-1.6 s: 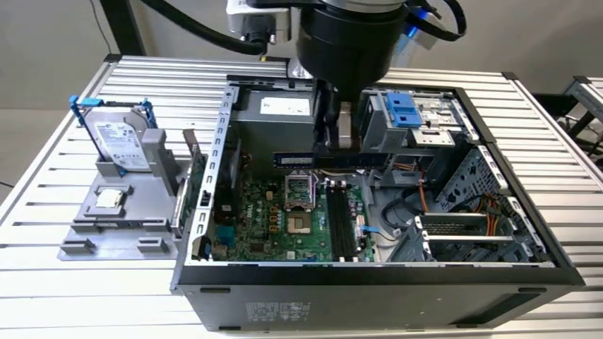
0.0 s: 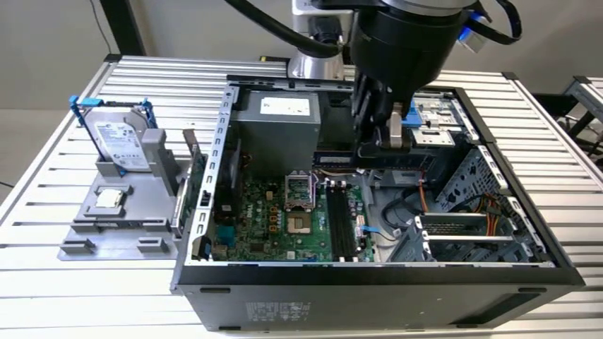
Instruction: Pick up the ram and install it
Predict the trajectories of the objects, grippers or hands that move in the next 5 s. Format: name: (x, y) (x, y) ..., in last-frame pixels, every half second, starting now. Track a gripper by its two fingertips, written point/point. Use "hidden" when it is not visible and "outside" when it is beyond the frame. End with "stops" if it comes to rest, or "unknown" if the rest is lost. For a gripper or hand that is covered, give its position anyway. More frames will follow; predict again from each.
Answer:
blue RAM stick: (371, 160) (381, 160) (392, 160) (402, 159) (406, 156) (402, 148) (399, 140) (394, 128) (390, 118) (388, 113) (388, 113)
gripper: (358, 161)/(358, 161) (371, 161)/(371, 161) (385, 161)/(385, 161) (393, 161)/(393, 161) (393, 161)/(393, 161) (391, 154)/(391, 154) (386, 142)/(386, 142) (383, 130)/(383, 130) (379, 119)/(379, 119) (378, 114)/(378, 114) (378, 114)/(378, 114)

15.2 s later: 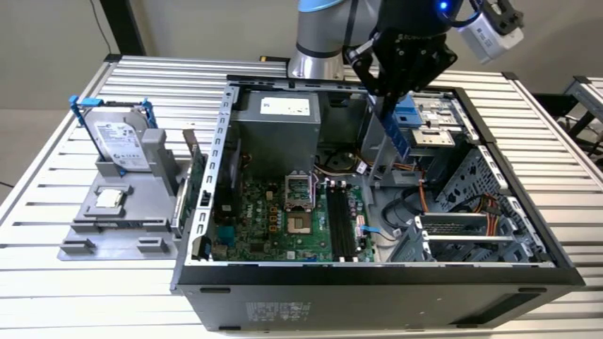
blue RAM stick: (389, 121) (388, 121) (388, 121) (387, 122) (387, 122) (389, 127) (390, 131) (391, 135) (393, 139) (398, 142) (397, 146)
gripper: (382, 115)/(382, 115) (382, 116)/(382, 116) (382, 116)/(382, 116) (382, 116)/(382, 116) (382, 116)/(382, 116) (383, 119)/(383, 119) (383, 124)/(383, 124) (385, 128)/(385, 128) (388, 131)/(388, 131) (394, 134)/(394, 134) (394, 137)/(394, 137)

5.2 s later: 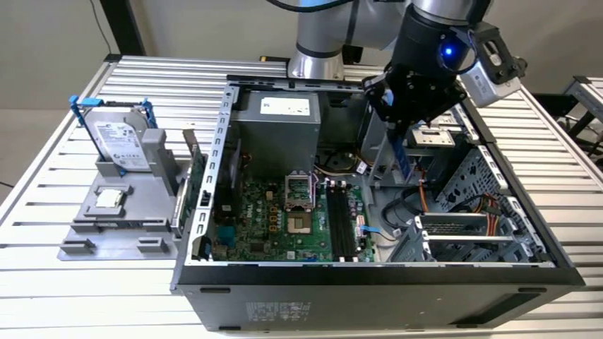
blue RAM stick: (397, 147) (397, 150) (396, 154) (390, 157) (384, 161) (379, 166) (373, 170) (371, 172) stops
gripper: (394, 139)/(394, 139) (394, 144)/(394, 144) (392, 147)/(392, 147) (387, 150)/(387, 150) (381, 153)/(381, 153) (376, 157)/(376, 157) (372, 160)/(372, 160) stops

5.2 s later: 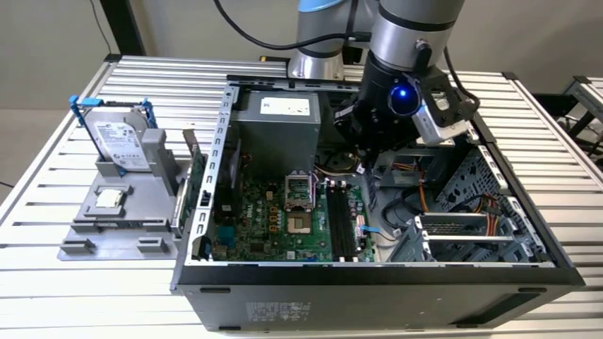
blue RAM stick: (368, 175) (364, 180) (361, 184) (360, 189) (359, 193) (358, 197) (357, 202) (356, 207) (355, 212) (353, 216) (353, 218)
gripper: (367, 164)/(367, 164) (360, 168)/(360, 168) (359, 172)/(359, 172) (358, 175)/(358, 175) (358, 180)/(358, 180) (356, 186)/(356, 186) (356, 190)/(356, 190) (355, 196)/(355, 196) (354, 202)/(354, 202) stops

